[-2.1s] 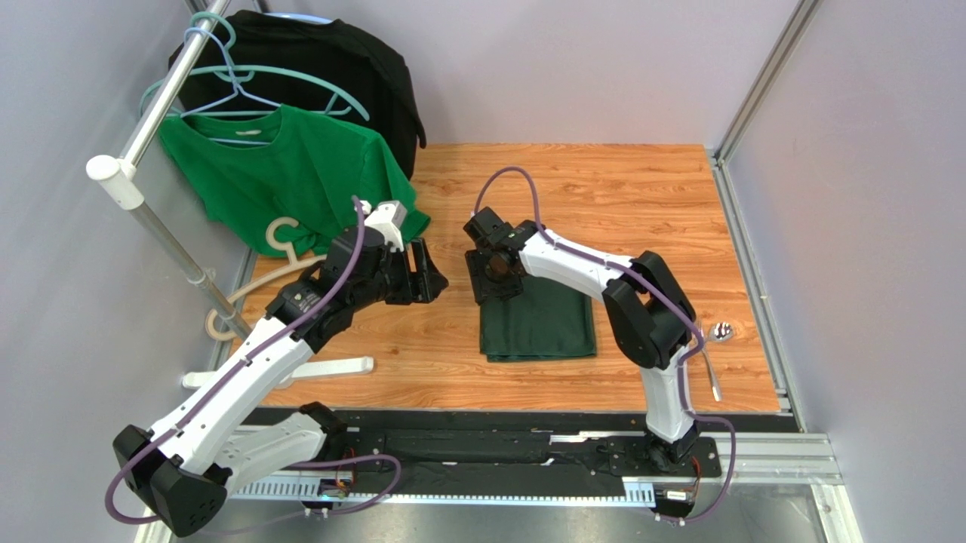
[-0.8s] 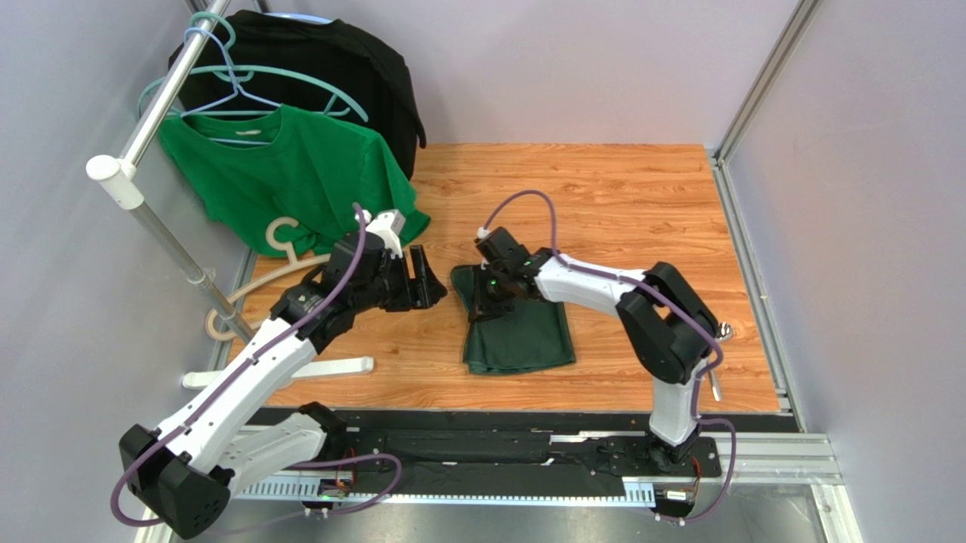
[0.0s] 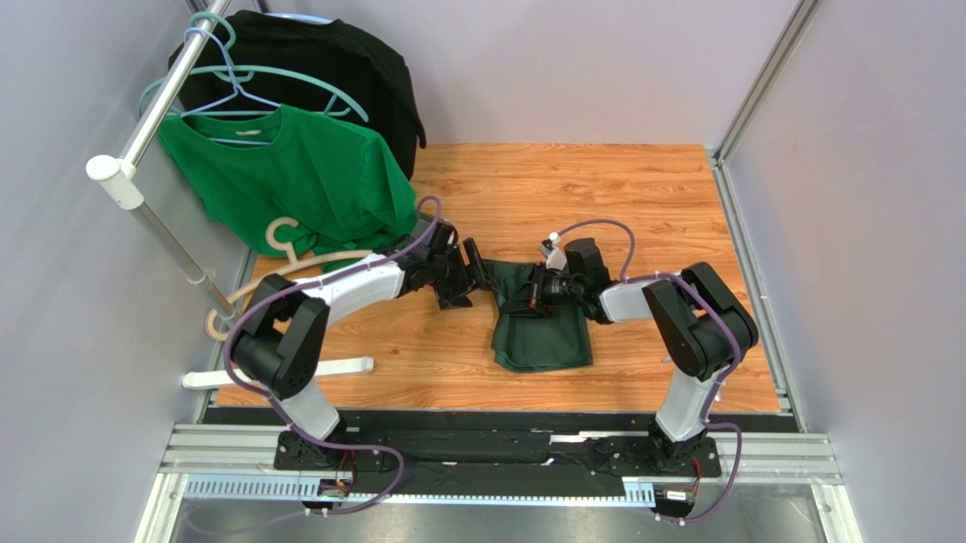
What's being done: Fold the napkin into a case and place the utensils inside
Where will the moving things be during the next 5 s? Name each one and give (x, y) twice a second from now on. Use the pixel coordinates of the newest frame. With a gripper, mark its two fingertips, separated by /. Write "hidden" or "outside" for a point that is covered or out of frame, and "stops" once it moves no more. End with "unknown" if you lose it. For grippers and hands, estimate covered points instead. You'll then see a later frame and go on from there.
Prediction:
robot's left gripper: (472, 303)/(497, 289) (490, 296)/(509, 282) (500, 290)/(500, 290) (495, 290)/(495, 290) (508, 280)/(508, 280) (518, 286)/(518, 286) (526, 287)/(526, 287) (530, 287)/(530, 287) (531, 282)/(531, 282) stops
robot's right gripper: (499, 310)/(499, 310) (498, 309)/(498, 309) (500, 311)/(509, 317) (526, 299)/(526, 299) (522, 303)/(522, 303) (529, 302)/(529, 302) (541, 304)/(541, 304) (539, 304)/(539, 304) (535, 303)/(547, 307) (523, 307)/(533, 311) (521, 305)/(524, 306)

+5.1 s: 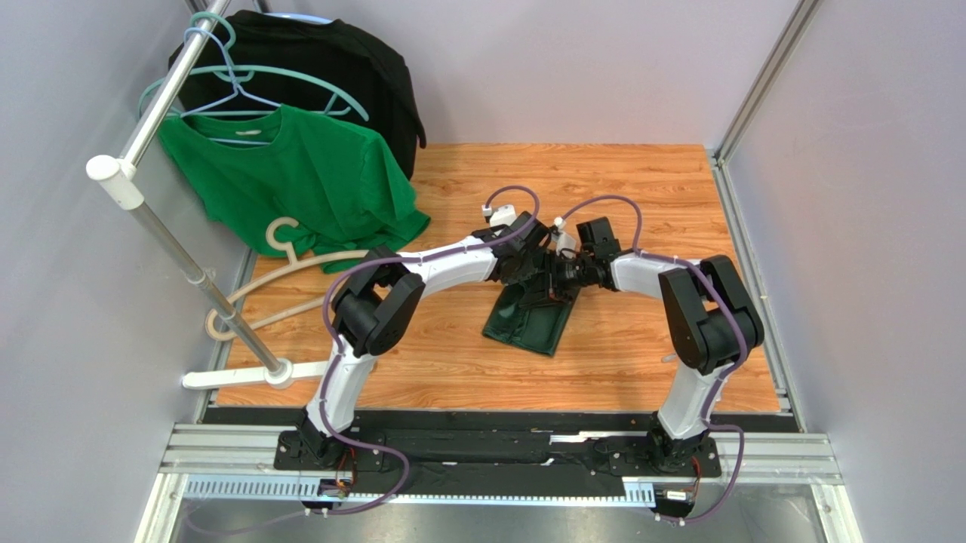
robot's left gripper: (524, 277)/(524, 277) (518, 275)/(523, 273) (514, 293)/(539, 284) (497, 270)/(527, 272) (490, 255)/(518, 252) (508, 256)/(526, 252) (516, 255)/(516, 255) (514, 258)/(514, 258) (522, 252)/(522, 252) (531, 256)/(531, 256) (536, 250)/(536, 250)
robot's right gripper: (519, 304)/(521, 305) (513, 303)/(513, 303) (521, 312)/(521, 312) (521, 312)/(521, 312) (521, 312)/(521, 312) (520, 312)/(520, 312) (534, 307)/(534, 307) (539, 258)/(539, 258) (526, 253)/(526, 253) (519, 249)/(519, 249) (541, 255)/(541, 255)

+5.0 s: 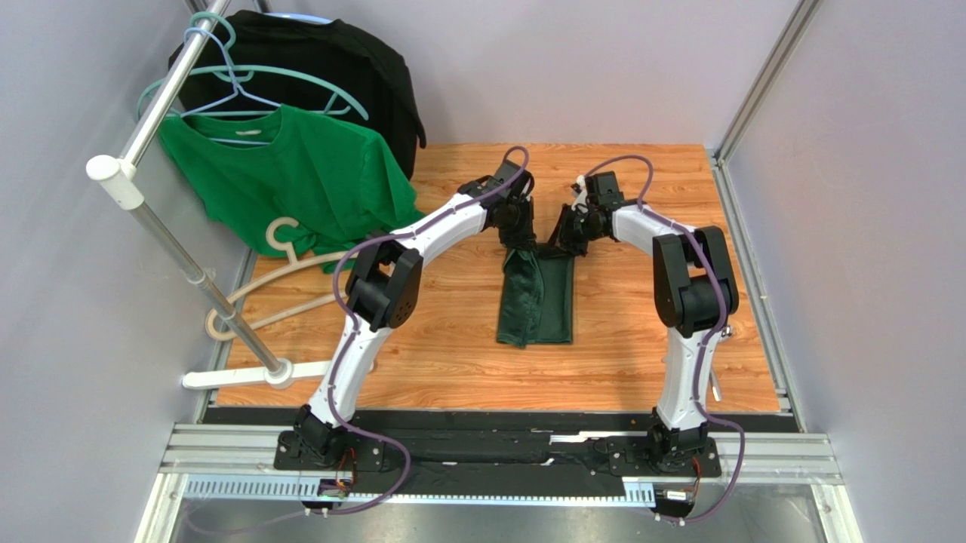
robot's left gripper: (536, 250)/(536, 250) (535, 243)/(549, 241) (527, 245)/(557, 245) (495, 233)/(518, 238) (516, 240)/(528, 243) (520, 243)/(536, 247) (549, 241)/(549, 241) (553, 251)/(553, 251) (546, 245)/(546, 245) (541, 242)/(541, 242) (530, 235)/(530, 235)
robot's right gripper: (541, 255)/(541, 255) (558, 262)/(558, 262) (562, 275)/(562, 275) (548, 260)/(548, 260) (542, 256)/(542, 256) (537, 246)/(537, 246) (555, 254)/(555, 254) (559, 267)/(559, 267) stops

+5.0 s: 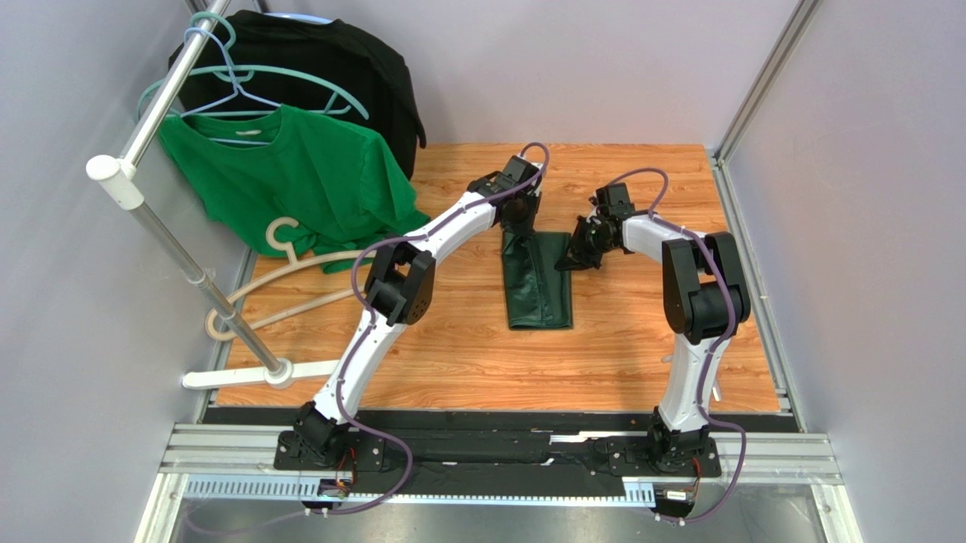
dark green napkin: (537, 279) (537, 281) (536, 281) (536, 282) (534, 285) (527, 299) (526, 304) (523, 311) (519, 306) stops
robot's left gripper: (530, 235)/(530, 235) (531, 246)/(539, 248) (534, 271)/(535, 271) (555, 288)/(555, 288) (552, 295)/(552, 295) (545, 302)/(545, 302) (550, 314)/(550, 314) (544, 326)/(544, 326) (518, 285)/(518, 285) (469, 260)/(469, 260) (482, 267)/(482, 267)
robot's right gripper: (557, 267)/(557, 267) (557, 267)/(557, 267) (551, 275)/(551, 275) (559, 311)/(559, 311) (562, 312)/(562, 312) (564, 310)/(564, 310) (562, 310)/(562, 310) (562, 310)/(562, 310) (558, 300)/(558, 300) (507, 287)/(507, 287) (500, 286)/(500, 286)

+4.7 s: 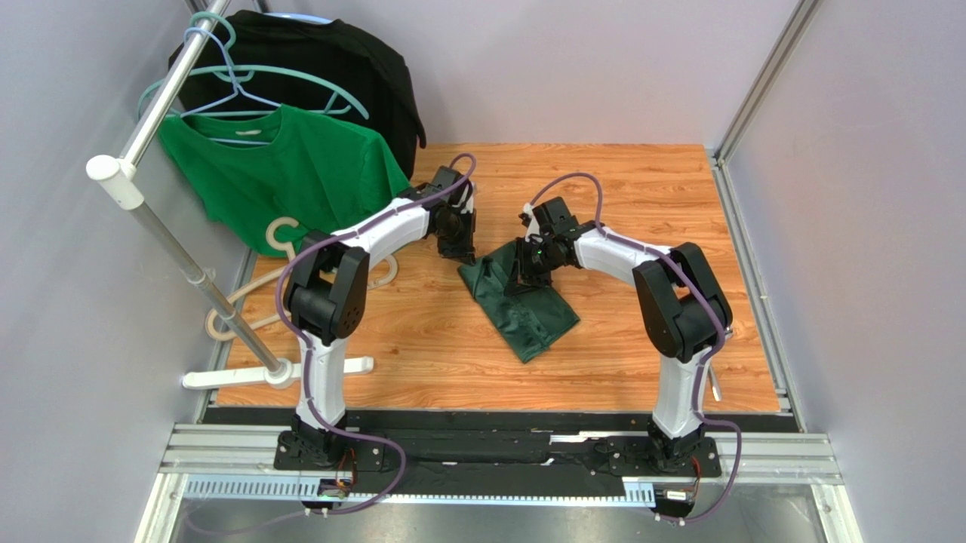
dark green napkin: (518, 302) (519, 302) (521, 301) (520, 302) (518, 306) (516, 308) (517, 309) (521, 311) (521, 324) (525, 329) (528, 330)
robot's left gripper: (473, 262)/(473, 262) (487, 264)/(487, 264) (493, 264)/(494, 264) (522, 285)/(535, 285) (518, 286)/(536, 285) (530, 275)/(561, 277) (523, 285)/(548, 287) (531, 287)/(537, 288) (536, 307)/(536, 307) (547, 310)/(547, 310) (543, 310)/(556, 314)
robot's right gripper: (506, 293)/(506, 293) (494, 278)/(494, 278) (498, 272)/(498, 272) (552, 274)/(570, 280) (545, 308)/(558, 314) (586, 293)/(610, 307) (588, 303)/(613, 319) (584, 311)/(609, 325) (568, 286)/(591, 301) (538, 278)/(557, 293) (548, 296)/(548, 296)

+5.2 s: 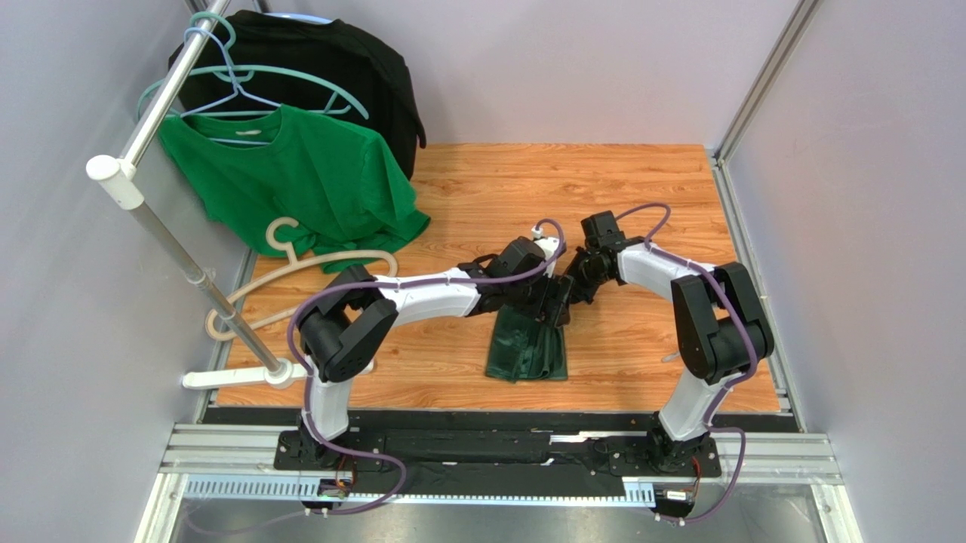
dark green napkin: (530, 330) (532, 335) (536, 338) (539, 338) (548, 338) (554, 332) (561, 325) (554, 325) (550, 327) stops
robot's left gripper: (537, 307)/(568, 321) (534, 304)/(568, 321) (547, 309)/(578, 327) (555, 315)/(569, 324) (573, 323)/(573, 323) (570, 328)/(576, 330) (562, 333)/(568, 336) (554, 341)/(554, 341) (546, 345)/(546, 345) (551, 350)/(551, 350) (552, 352)/(552, 352)
robot's right gripper: (552, 299)/(552, 299) (563, 312)/(563, 312) (562, 307)/(562, 307) (569, 307)/(570, 308) (579, 304)/(580, 304) (586, 305)/(587, 305) (594, 297)/(595, 297) (589, 293)/(596, 294) (574, 286)/(588, 288) (569, 289)/(576, 290) (570, 289)/(570, 289)

